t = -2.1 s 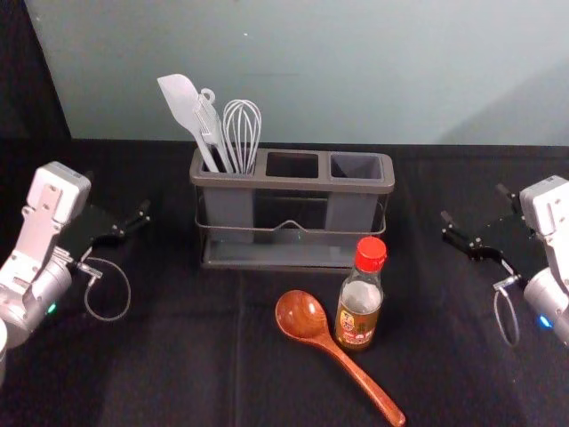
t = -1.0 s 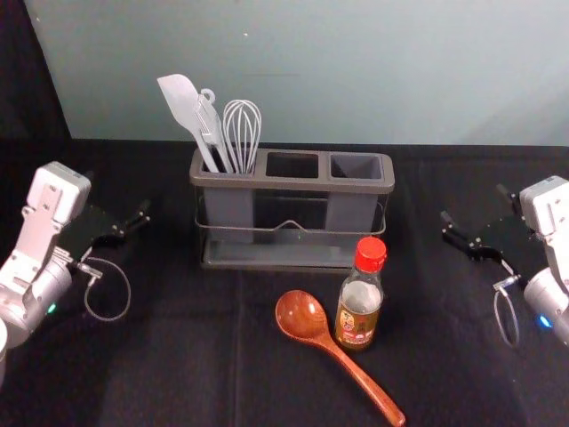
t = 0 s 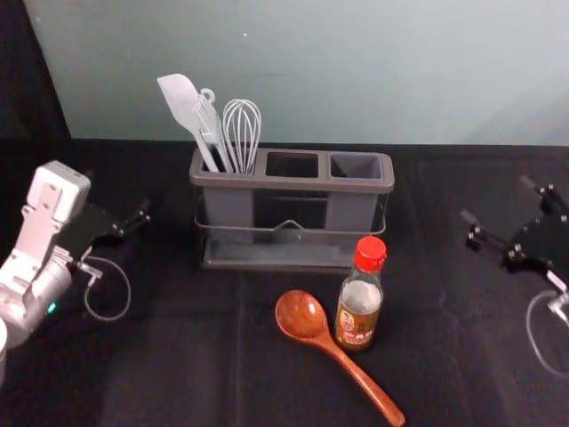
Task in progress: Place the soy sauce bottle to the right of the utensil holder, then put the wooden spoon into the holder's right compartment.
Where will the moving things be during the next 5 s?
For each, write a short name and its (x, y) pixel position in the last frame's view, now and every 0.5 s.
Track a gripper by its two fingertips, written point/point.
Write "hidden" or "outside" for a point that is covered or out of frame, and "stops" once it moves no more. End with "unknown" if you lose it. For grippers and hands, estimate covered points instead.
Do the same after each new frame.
soy sauce bottle with red cap: (360, 297) (360, 297) (360, 297) (360, 297) (361, 296) (362, 294) (363, 293) (397, 276) (453, 251) (453, 228) (428, 218)
robot's right gripper: (463, 219)/(518, 185) (426, 274)/(468, 229) (378, 303)/(415, 255) (350, 284)/(390, 237) (344, 280)/(384, 233) (351, 269)/(376, 240) (359, 263)/(374, 245) (396, 247)/(413, 228) (481, 230)/(499, 214) (462, 191)/(479, 176) (430, 185)/(446, 171)

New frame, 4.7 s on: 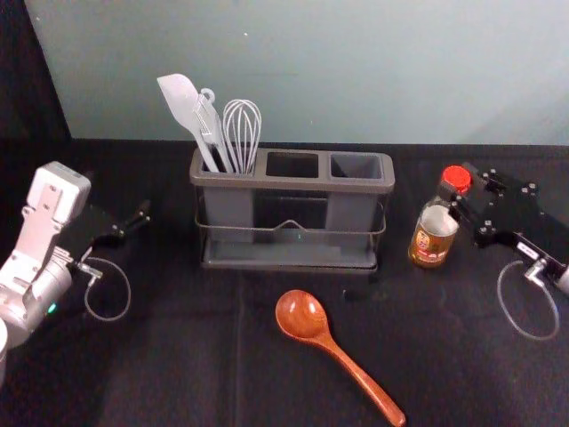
soy sauce bottle with red cap: (438, 221) (421, 216) stops
robot's right gripper: (443, 188)/(460, 173) (425, 182)/(442, 169) (420, 181)/(437, 169) (418, 184)/(438, 170) (409, 191)/(448, 163) (408, 192)/(450, 161) (428, 174)/(476, 136) (373, 241)/(414, 188) (323, 333)/(355, 282) (296, 347)/(326, 296) (284, 351)/(314, 302)

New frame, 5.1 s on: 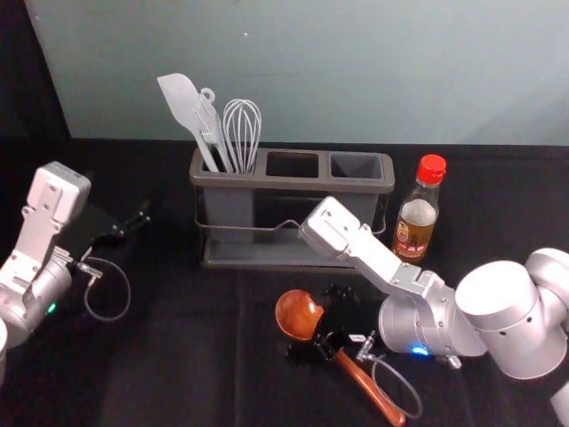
wooden spoon: (333, 348) (333, 348) (333, 348) (333, 348) (333, 348) (333, 348) (330, 337) (333, 284) (349, 191) (358, 106) (349, 70)
robot's right gripper: (283, 350)/(314, 302) (285, 349)/(315, 302) (287, 346)/(318, 299) (283, 344)/(313, 297) (283, 342)/(312, 295) (284, 339)/(309, 299) (284, 338)/(309, 298) (278, 278)/(305, 232) (303, 182)/(334, 128) (323, 67)/(368, 21) (309, 34)/outside

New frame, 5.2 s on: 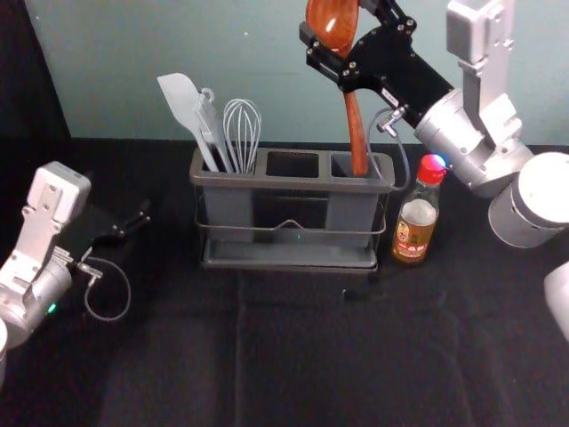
wooden spoon: (343, 64) (343, 71) (342, 79) (342, 89) (346, 109) (350, 128) (355, 147) (357, 161) (355, 167) (347, 167) (342, 166)
robot's right gripper: (304, 32)/outside (308, 28)/outside (304, 37)/(351, 1) (303, 58)/(348, 22) (316, 79)/(361, 43) (322, 101)/(363, 66) (332, 118)/(372, 85) (336, 138)/(376, 108) (334, 143)/(373, 114) (331, 147)/(378, 112) (332, 143)/(379, 107)

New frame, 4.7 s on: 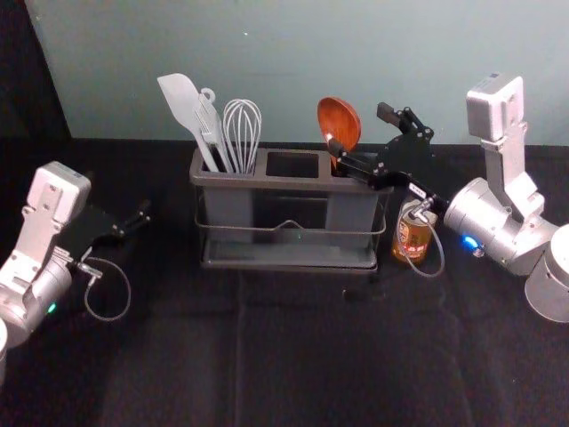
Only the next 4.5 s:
robot's right gripper: (332, 147)/(378, 112) (339, 132)/(388, 94) (388, 107)/(446, 69) (473, 121)/(536, 90) (494, 169)/(551, 147) (481, 190)/(536, 171) (465, 209)/(518, 192) (459, 216)/(511, 198) stops

